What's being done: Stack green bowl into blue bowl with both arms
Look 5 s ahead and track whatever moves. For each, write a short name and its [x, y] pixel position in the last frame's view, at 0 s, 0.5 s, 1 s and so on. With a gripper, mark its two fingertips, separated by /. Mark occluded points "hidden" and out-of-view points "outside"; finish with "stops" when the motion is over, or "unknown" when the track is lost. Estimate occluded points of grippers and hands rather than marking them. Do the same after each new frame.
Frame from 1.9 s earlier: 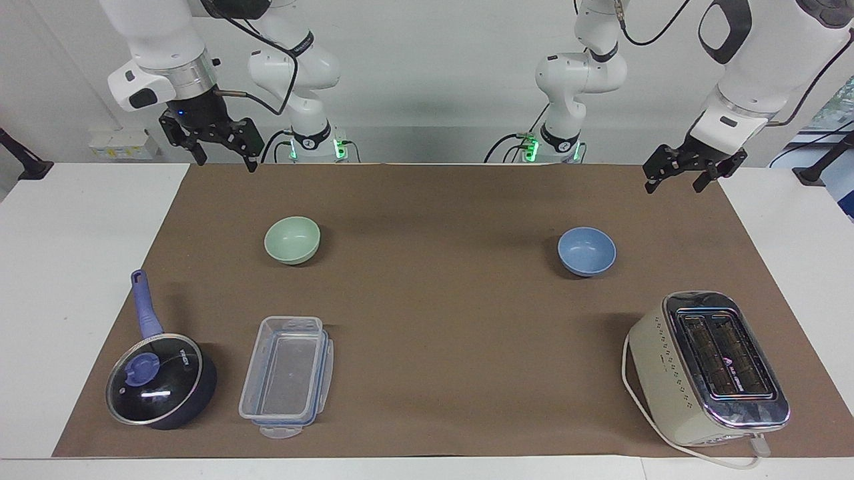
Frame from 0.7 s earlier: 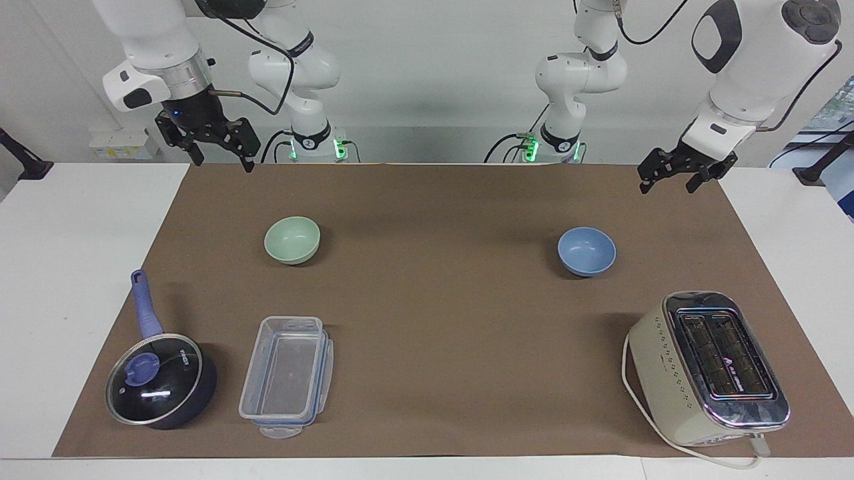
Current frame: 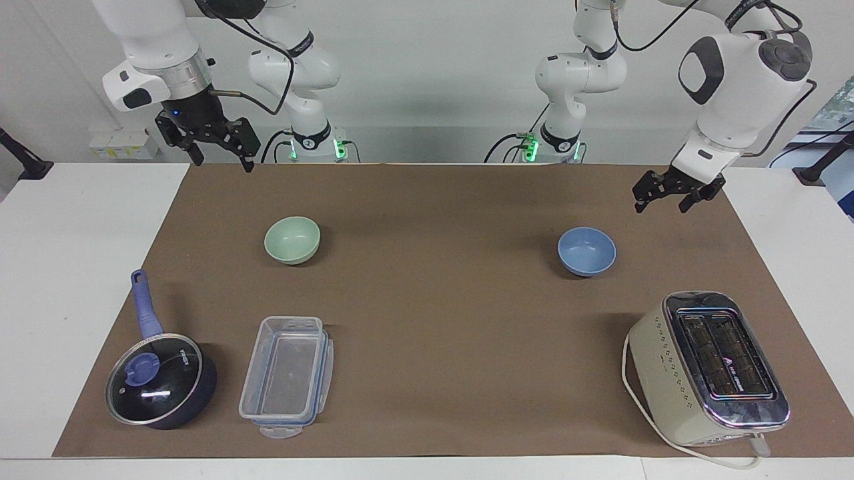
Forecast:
blue bowl: [587, 251] [587, 251] [587, 251] [587, 251] [586, 251] [582, 251] [594, 244] [612, 221] [606, 213] [557, 225] [498, 240]
robot's left gripper: [641, 210]/[682, 209] [625, 226]/[664, 226] [607, 239]/[644, 239] [591, 247]/[625, 247] [587, 256]/[614, 256] [599, 258]/[605, 258] [612, 251]/[617, 251] [635, 226]/[640, 226] [628, 219]/[633, 219] [578, 231]/[583, 232] [516, 248]/[521, 248]

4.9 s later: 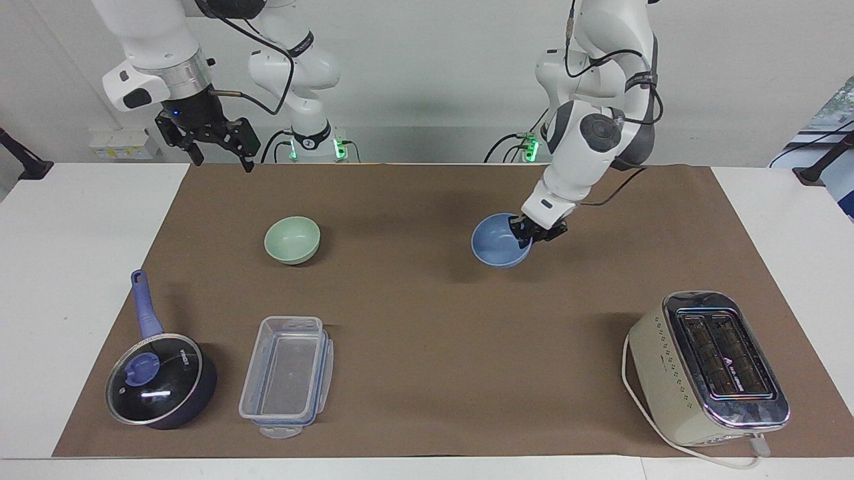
blue bowl: [502, 240] [465, 238] [445, 237] stops
robot's left gripper: [522, 247]/[526, 247] [478, 245]/[483, 245] [457, 245]/[465, 245] [469, 246]/[503, 246] [524, 252]/[559, 250] [599, 245]/[637, 245] [649, 225]/[692, 223] [665, 199]/[710, 196] stops
robot's right gripper: [201, 162]/[248, 168] [201, 162]/[248, 168] [196, 162]/[243, 168] [196, 162]/[243, 168] [196, 162]/[243, 168] [198, 162]/[244, 169] [204, 166]/[248, 173] [214, 190]/[255, 194] [229, 218]/[266, 221] [240, 235]/[275, 237] [252, 243]/[286, 241]

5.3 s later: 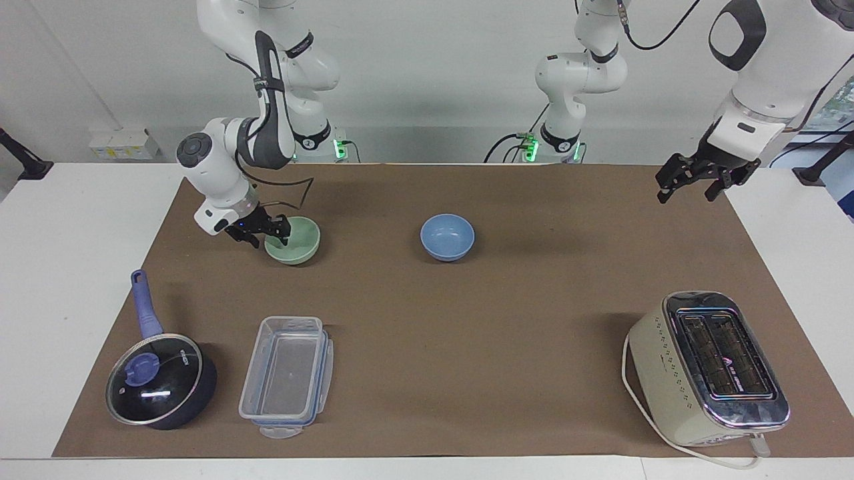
green bowl: [292, 240] [296, 240] [309, 233] [368, 221] [421, 218] [443, 224] [446, 227] stops
robot's right gripper: [258, 246]/[285, 243] [273, 247]/[277, 247] [286, 241]/[288, 241] [344, 228]/[346, 228] [402, 219]/[404, 219] [418, 228]/[420, 227] [420, 230]/[422, 230] [420, 232]/[421, 232] [420, 233]/[422, 232] [420, 233]/[423, 233] [419, 232]/[432, 232]

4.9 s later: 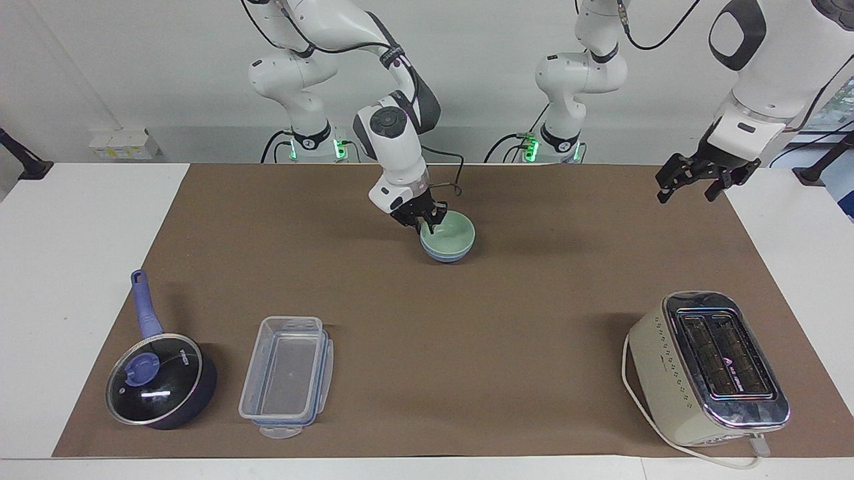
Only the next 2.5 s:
robot's right gripper: [421, 232]/[430, 232] [406, 230]/[440, 228] [335, 228]/[372, 232] [245, 208]/[285, 215] [197, 177]/[241, 185] [195, 174]/[241, 183]

